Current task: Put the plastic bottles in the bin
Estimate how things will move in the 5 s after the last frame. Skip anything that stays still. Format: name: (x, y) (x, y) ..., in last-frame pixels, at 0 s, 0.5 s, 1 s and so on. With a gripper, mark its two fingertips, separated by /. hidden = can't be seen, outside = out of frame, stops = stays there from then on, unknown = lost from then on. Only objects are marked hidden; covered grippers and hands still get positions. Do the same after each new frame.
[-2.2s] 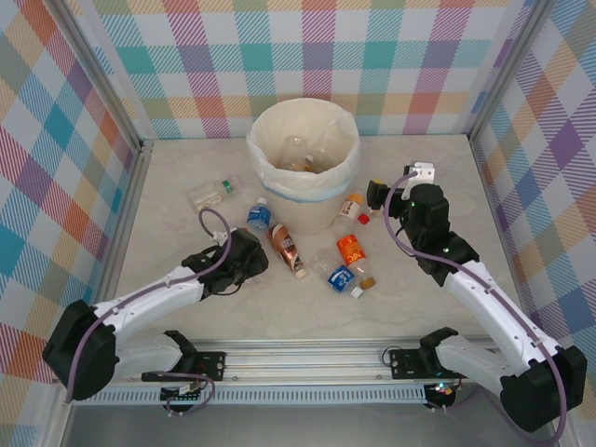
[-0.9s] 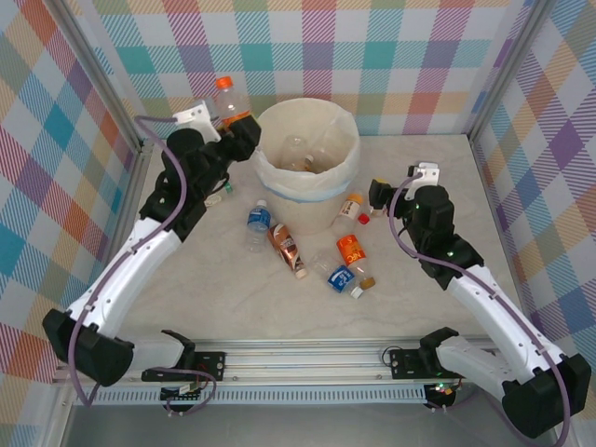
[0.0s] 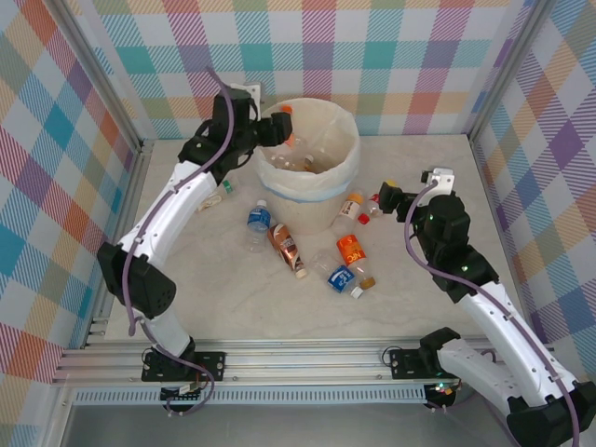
clear bottle with orange cap: (284, 141) (319, 166) stops
clear bottle with red cap and label: (378, 200) (378, 200) (378, 200) (378, 200) (378, 200) (378, 200) (378, 202) (381, 206) (389, 207) (386, 189) (364, 146)
robot's left gripper: (258, 111)/(283, 110) (268, 118)/(300, 120) (268, 121)/(304, 124) (251, 129)/(288, 128) (216, 163)/(253, 156) (194, 186)/(230, 174) (196, 195)/(230, 181) (196, 197)/(229, 182) (198, 200)/(230, 185) (202, 203)/(233, 186) (201, 206)/(231, 189)
robot's right gripper: (393, 179)/(431, 183) (393, 181)/(432, 186) (389, 188)/(426, 191) (388, 197)/(420, 205) (383, 191)/(412, 203) (378, 184)/(402, 198) (379, 187)/(396, 198) (386, 196)/(400, 205) (397, 185)/(413, 194) (393, 164)/(409, 168) (369, 108)/(384, 108)

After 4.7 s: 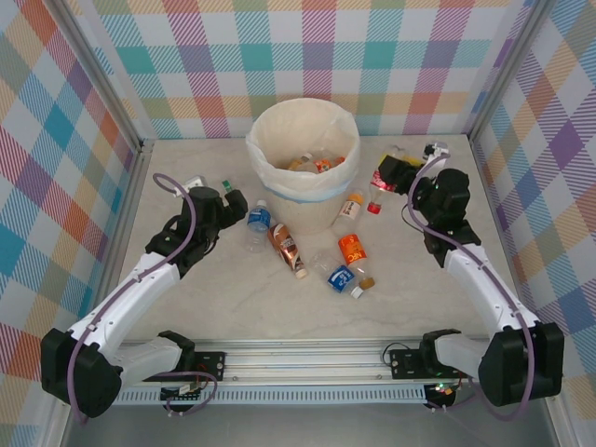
clear bottle with red cap and label: (384, 179) (351, 125) (321, 126) (325, 150) (321, 161) stops
robot's left gripper: (202, 205)/(232, 188) (201, 208)/(230, 190) (196, 209)/(225, 191) (197, 211)/(226, 193) (192, 209)/(221, 191) (174, 185)/(204, 169) (158, 176)/(188, 162) (179, 181)/(203, 167) (196, 193)/(217, 179) (205, 194)/(233, 187) (201, 195)/(225, 190)
robot's right gripper: (387, 151)/(402, 154) (349, 95)/(363, 94) (313, 99)/(326, 96) (306, 109)/(330, 105) (327, 129)/(355, 122) (347, 158)/(380, 151) (356, 167)/(391, 160) (357, 170)/(392, 164) stops

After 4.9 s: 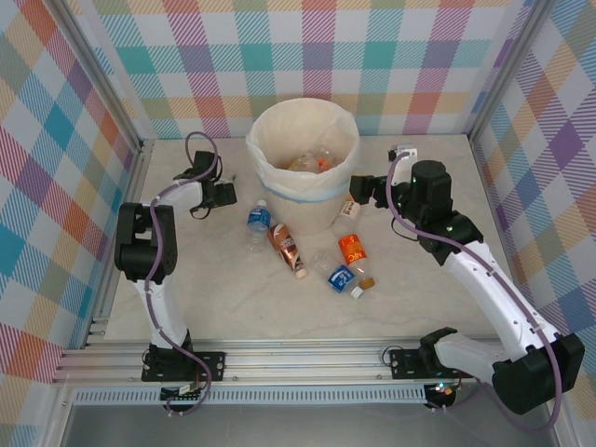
clear bottle with green neck band: (216, 190) (223, 190) (223, 190) (223, 190) (223, 191) (221, 182) (220, 120) (251, 87) (292, 111) (305, 141) (301, 153)
robot's left gripper: (200, 195)/(227, 190) (203, 195)/(224, 190) (184, 169)/(214, 164) (205, 176)/(232, 174) (211, 183)/(235, 187) (211, 182)/(228, 183) (204, 118)/(222, 116) (243, 83)/(262, 89) (280, 80)/(298, 92) (287, 93)/(313, 115) (262, 71)/(297, 82)
robot's right gripper: (357, 173)/(390, 168) (357, 173)/(391, 169) (358, 174)/(392, 170) (358, 174)/(393, 170) (357, 174)/(391, 171) (356, 174)/(390, 170) (354, 176)/(386, 170) (356, 176)/(389, 170) (358, 176)/(391, 170) (360, 175)/(394, 170) (357, 195)/(390, 193)

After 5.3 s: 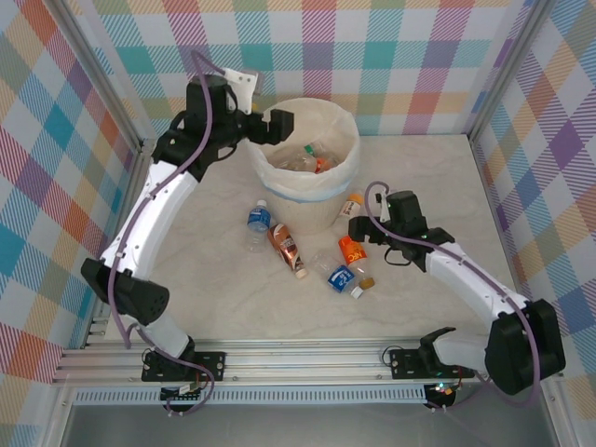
orange-label bottle with gold cap: (355, 258) (356, 260) (357, 259) (370, 255) (380, 237) (364, 185) (348, 132) (326, 128) (295, 157) (289, 163) (290, 163)
robot's left gripper: (252, 97)/(288, 105) (209, 116)/(244, 109) (191, 175)/(221, 159) (183, 195)/(211, 176) (175, 204)/(199, 181) (176, 206)/(199, 183) (187, 212)/(210, 190) (190, 216)/(213, 196) (210, 219)/(234, 202) (221, 215)/(246, 199) (236, 222)/(262, 213)
robot's right gripper: (355, 223)/(384, 224) (346, 249)/(369, 251) (351, 248)/(368, 249) (363, 243)/(380, 244) (373, 221)/(390, 224) (374, 180)/(391, 181) (346, 111)/(364, 106) (311, 122)/(328, 108) (309, 154)/(331, 125) (329, 169)/(360, 148) (358, 174)/(395, 165)

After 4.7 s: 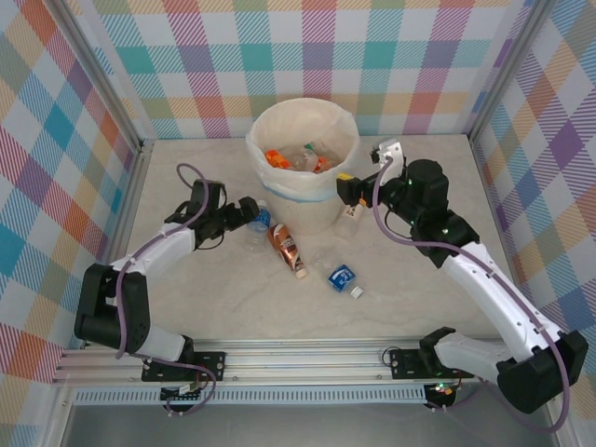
blue-label water bottle: (258, 224) (259, 225) (251, 225) (244, 225) (239, 219) (226, 203) (218, 160) (256, 110) (292, 106) (302, 120) (310, 128)
robot's left gripper: (228, 215)/(254, 202) (239, 222)/(264, 213) (238, 225)/(261, 218) (237, 225)/(256, 219) (233, 219)/(251, 213) (218, 203)/(236, 196) (209, 168)/(226, 162) (250, 90)/(271, 96) (281, 85)/(302, 102) (269, 87)/(302, 110) (233, 99)/(273, 103)
robot's right gripper: (343, 170)/(378, 155) (362, 175)/(400, 168) (363, 176)/(401, 171) (363, 177)/(400, 172) (362, 176)/(399, 172) (361, 175)/(398, 171) (364, 175)/(400, 172) (370, 173)/(407, 170) (381, 177)/(419, 174) (375, 182)/(411, 183) (370, 191)/(399, 201)

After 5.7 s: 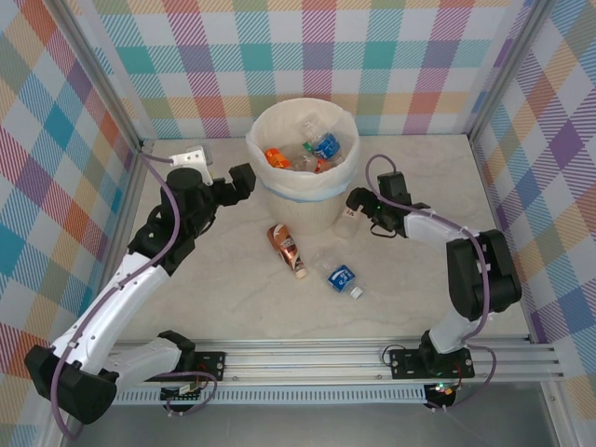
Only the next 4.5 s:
bottle with white and orange label: (351, 212) (354, 213) (364, 214) (373, 198) (376, 162) (349, 109) (332, 115) (318, 145) stops
robot's left gripper: (207, 166)/(241, 157) (185, 185)/(218, 171) (196, 189)/(227, 177) (200, 190)/(231, 178) (197, 193)/(226, 179) (193, 200)/(220, 182) (205, 224)/(226, 202) (231, 235)/(253, 213) (256, 244)/(280, 223) (271, 248)/(296, 232)
robot's right gripper: (355, 198)/(379, 212) (350, 203)/(368, 214) (357, 210)/(371, 218) (367, 190)/(382, 195) (370, 163)/(387, 162) (340, 110)/(355, 102) (325, 111)/(343, 106) (324, 124)/(356, 117) (343, 152)/(379, 141) (360, 175)/(398, 167)

